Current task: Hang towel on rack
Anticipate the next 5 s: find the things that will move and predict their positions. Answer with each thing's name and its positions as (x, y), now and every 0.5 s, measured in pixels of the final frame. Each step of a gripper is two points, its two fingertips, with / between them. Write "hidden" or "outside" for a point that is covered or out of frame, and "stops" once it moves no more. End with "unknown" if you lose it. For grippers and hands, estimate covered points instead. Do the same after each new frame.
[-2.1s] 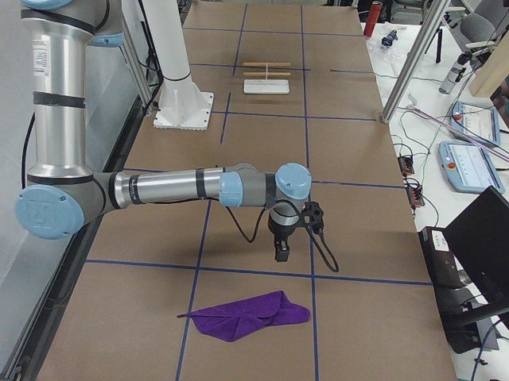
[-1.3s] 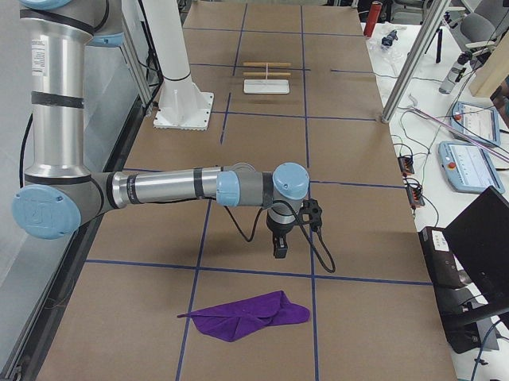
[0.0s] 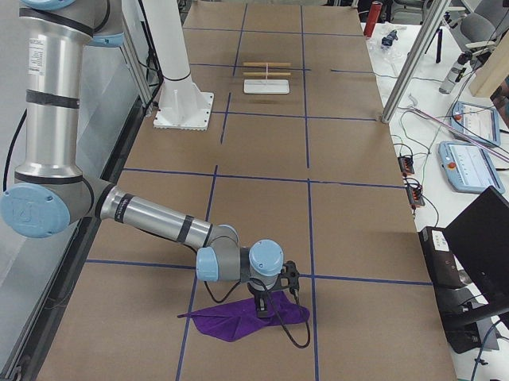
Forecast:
purple towel: (245, 316) (245, 317) (244, 318) (246, 318) (252, 315) (267, 273) (283, 218) (290, 136) (288, 108) (282, 102) (277, 97)
robot's left gripper: outside outside outside outside outside outside outside (300, 22)/(304, 21) (291, 40)/(301, 39) (288, 54)/(301, 54) (278, 64)/(291, 64)
robot's right gripper: (258, 280)/(261, 306) (251, 299)/(252, 323) (254, 311)/(254, 331) (257, 318)/(257, 323) (268, 307)/(268, 307) (289, 245)/(289, 245) (294, 155)/(294, 155) (293, 89)/(293, 89) (285, 65)/(285, 65) (280, 59)/(280, 60) (276, 57)/(276, 57)

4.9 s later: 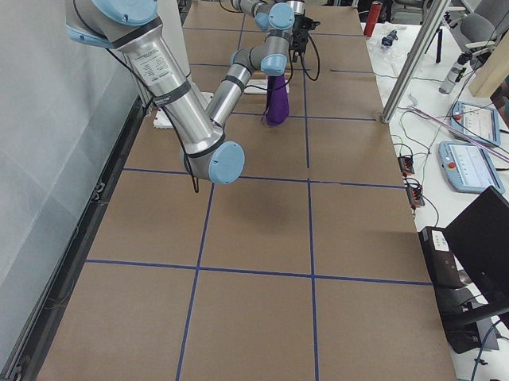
purple towel: (277, 97) (277, 97) (277, 97) (278, 97) (275, 88) (270, 74) (272, 64) (272, 67) (273, 71) (273, 76) (274, 77)
robot's left gripper: (280, 62)/(293, 63) (275, 67)/(284, 68) (278, 69)/(279, 69) (278, 68)/(279, 68) (273, 62)/(273, 62) (274, 48)/(274, 48) (275, 44)/(275, 44) (275, 44)/(275, 44) (276, 47)/(276, 47) (280, 44)/(279, 47) (293, 23)/(289, 27)
robot's right gripper: (277, 57)/(277, 58) (275, 57)/(275, 57) (275, 58)/(275, 58) (278, 53)/(277, 64) (283, 55)/(279, 77) (286, 68)/(283, 90) (287, 73)/(284, 95) (288, 76)/(285, 98) (289, 80)/(286, 102) (293, 94)/(290, 116) (298, 145)/(296, 168)

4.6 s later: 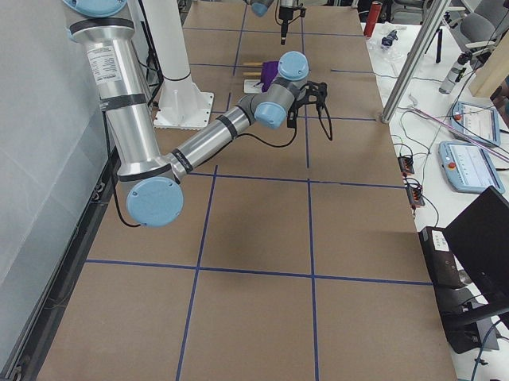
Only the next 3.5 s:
robot's left gripper: (282, 41)/(281, 44) (296, 17)/(292, 22) outside/(298, 4) outside outside outside outside outside
robot's right gripper: (296, 102)/(292, 124) (297, 164)/(297, 187) (293, 225)/(296, 250) (291, 238)/(297, 265) (296, 235)/(301, 262) (295, 240)/(300, 268) (292, 244)/(296, 271) (292, 245)/(296, 273)

